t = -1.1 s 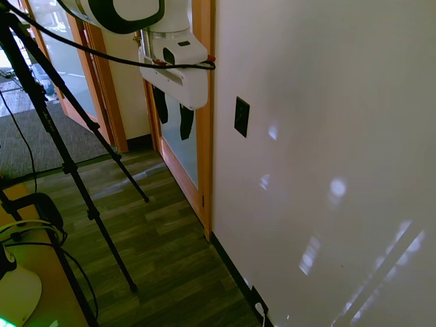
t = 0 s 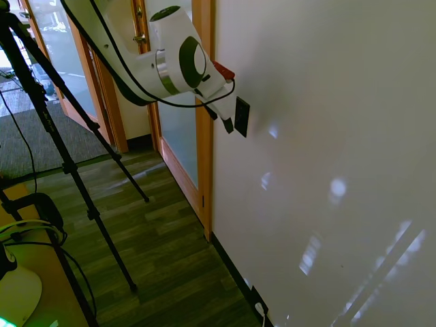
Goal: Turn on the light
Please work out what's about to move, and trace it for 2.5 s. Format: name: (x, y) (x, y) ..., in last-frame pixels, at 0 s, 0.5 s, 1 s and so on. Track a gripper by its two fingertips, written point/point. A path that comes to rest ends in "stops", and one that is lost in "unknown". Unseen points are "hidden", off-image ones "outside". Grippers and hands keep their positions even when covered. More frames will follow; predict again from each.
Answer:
robot gripper: (215, 119)/(230, 133) (228, 121)/(241, 134) (232, 121)/(242, 130) (238, 123)/(241, 126) (241, 118)/(243, 120) (242, 114)/(244, 115)

